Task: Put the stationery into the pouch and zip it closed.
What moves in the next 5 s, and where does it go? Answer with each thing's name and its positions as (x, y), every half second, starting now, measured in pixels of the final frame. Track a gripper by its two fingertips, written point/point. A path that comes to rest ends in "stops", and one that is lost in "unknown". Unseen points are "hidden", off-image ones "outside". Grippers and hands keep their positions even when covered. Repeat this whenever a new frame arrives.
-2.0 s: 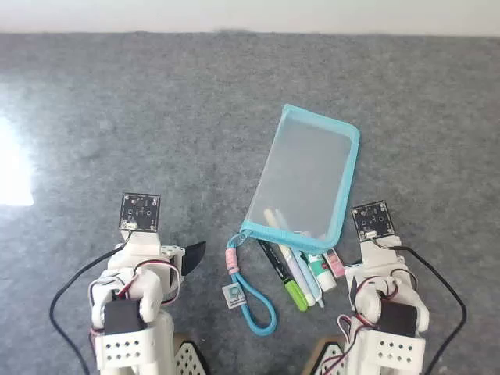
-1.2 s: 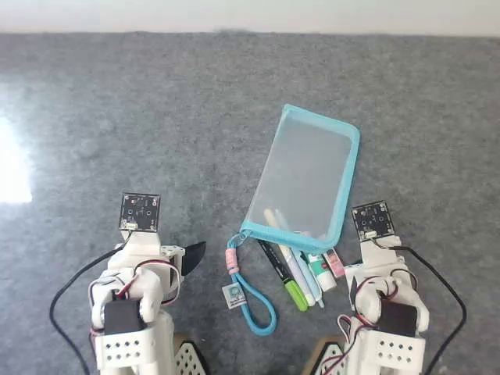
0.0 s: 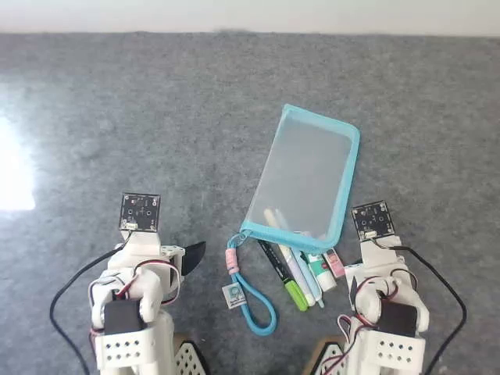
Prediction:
left gripper: (141, 228)/(205, 242) (141, 228)/(205, 242) (141, 228)/(205, 242) (141, 228)/(205, 242) (153, 228)/(217, 247) (126, 221)/(183, 230) (91, 234)/(117, 233) (73, 245)/(90, 240) (63, 251)/(77, 245) stops
right gripper: (369, 250)/(377, 248) (369, 250)/(377, 248) (369, 250)/(377, 248) (369, 250)/(377, 248) (369, 250)/(377, 248) (368, 245)/(377, 241) (336, 227)/(353, 218) (280, 236)/(304, 221) (233, 249)/(260, 231) (233, 253)/(255, 238) (233, 258)/(249, 246)

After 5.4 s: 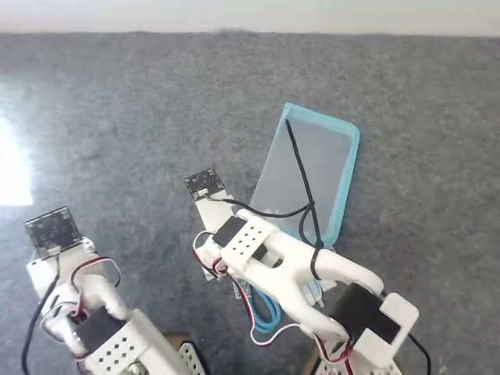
blue-trimmed mesh pouch: (303, 178) (303, 178) (309, 174) (317, 165) (314, 163) (311, 168) (308, 172) (308, 171) (308, 170) (295, 165) (280, 159)
left gripper: (66, 248)/(80, 241) (66, 248)/(80, 241) (73, 243)/(90, 237) (108, 217)/(137, 217) (155, 184)/(199, 196) (182, 174)/(232, 197) (210, 165)/(266, 197) (221, 174)/(263, 199) (232, 184)/(260, 202) (225, 180)/(242, 190) (214, 173)/(220, 174)
right gripper: (233, 261)/(245, 252) (240, 254)/(248, 248) (261, 237)/(267, 232) (289, 207)/(296, 203) (290, 195)/(296, 190) (285, 200)/(291, 196) (280, 206)/(285, 202) (279, 209)/(284, 204) (278, 212)/(283, 207) (299, 205)/(304, 201) (325, 195)/(330, 191)

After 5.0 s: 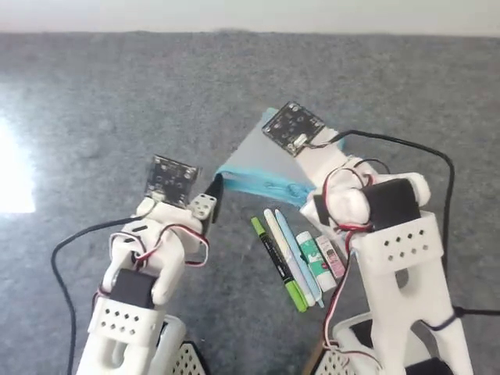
blue-trimmed mesh pouch: (280, 159) (258, 149) (246, 145) (236, 167) (234, 173) (234, 173) (234, 173) (237, 165) (242, 152) (256, 145) (277, 153)
green and black marker: (279, 264) (279, 264) (279, 264) (276, 266) (276, 266) (276, 266) (276, 266) (283, 258) (296, 245) (302, 242) (296, 258)
left gripper: (214, 173)/(220, 174) (193, 167)/(199, 168) (180, 164)/(186, 165) (146, 164)/(165, 163) (108, 181)/(143, 180) (80, 194)/(124, 189) (61, 202)/(106, 190) (65, 198)/(115, 187) (85, 186)/(141, 182) (102, 177)/(162, 178) (103, 178)/(162, 179)
right gripper: (325, 195)/(330, 191) (328, 191)/(333, 187) (336, 188)/(342, 183) (302, 231)/(325, 212) (280, 248)/(308, 225) (271, 254)/(297, 232) (267, 259)/(289, 239) (272, 247)/(289, 232) (282, 223)/(293, 214) (292, 212)/(305, 203) (304, 227)/(330, 209)

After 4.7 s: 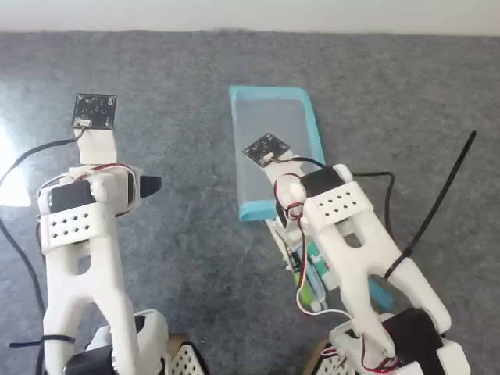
blue-trimmed mesh pouch: (277, 153) (277, 153) (277, 153) (275, 151) (269, 140) (259, 141) (244, 144) (233, 136) (241, 154) (241, 153) (237, 154)
left gripper: (102, 178)/(162, 179) (104, 178)/(164, 180) (106, 179)/(166, 181) (110, 181)/(170, 185) (134, 189)/(193, 204) (163, 187)/(225, 211) (172, 178)/(236, 202) (145, 181)/(215, 200) (116, 160)/(191, 173) (125, 154)/(199, 169) (134, 151)/(204, 165)
right gripper: (295, 228)/(320, 209) (311, 227)/(335, 211) (326, 227)/(343, 216) (331, 210)/(338, 206) (324, 164)/(330, 160) (309, 150)/(316, 146) (292, 144)/(298, 140) (287, 152)/(294, 148) (292, 177)/(298, 173) (295, 180)/(301, 177) (289, 185)/(295, 181)

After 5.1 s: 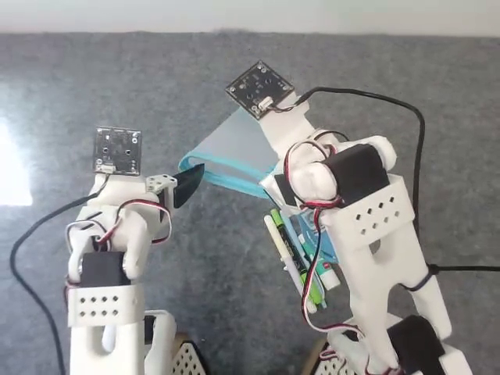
blue-trimmed mesh pouch: (236, 155) (237, 160) (226, 162) (198, 153) (177, 146) (177, 146) (177, 146) (177, 146) (181, 145) (200, 145) (222, 148)
left gripper: (136, 151)/(205, 164) (139, 153)/(206, 165) (154, 162)/(190, 172) (137, 168)/(148, 170) (119, 171)/(124, 170) (120, 172)/(125, 171) (121, 173)/(126, 173) (121, 173)/(126, 173) (128, 177)/(133, 176) (151, 183)/(157, 184) (173, 186)/(179, 187)
right gripper: (287, 186)/(294, 182) (292, 192)/(298, 188) (291, 201)/(299, 196) (303, 224)/(321, 212) (318, 243)/(346, 227) (330, 252)/(359, 237) (328, 259)/(358, 245) (329, 261)/(351, 249) (338, 247)/(352, 239) (313, 217)/(326, 209) (246, 200)/(258, 191)

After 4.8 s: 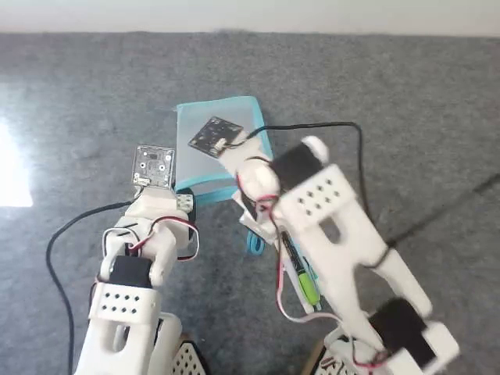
blue-trimmed mesh pouch: (223, 148) (221, 147) (214, 143) (206, 139) (208, 142) (210, 145) stops
light blue pen: (302, 259) (302, 259) hidden hidden hidden hidden (306, 246) (304, 220) (310, 201) stops
green and white glue stick: (316, 263) (316, 263) (316, 263) (317, 263) (318, 261) (320, 259) (321, 252) (322, 232) (332, 207) (334, 207) (338, 206)
right gripper: (252, 208)/(264, 198) (234, 184)/(245, 176) (222, 171)/(241, 158) (215, 162)/(240, 145) (247, 197)/(273, 181) (279, 232)/(306, 216) (304, 253)/(330, 238) (310, 233)/(329, 222) (324, 216)/(347, 205) (334, 216)/(360, 204) (339, 218)/(361, 207)

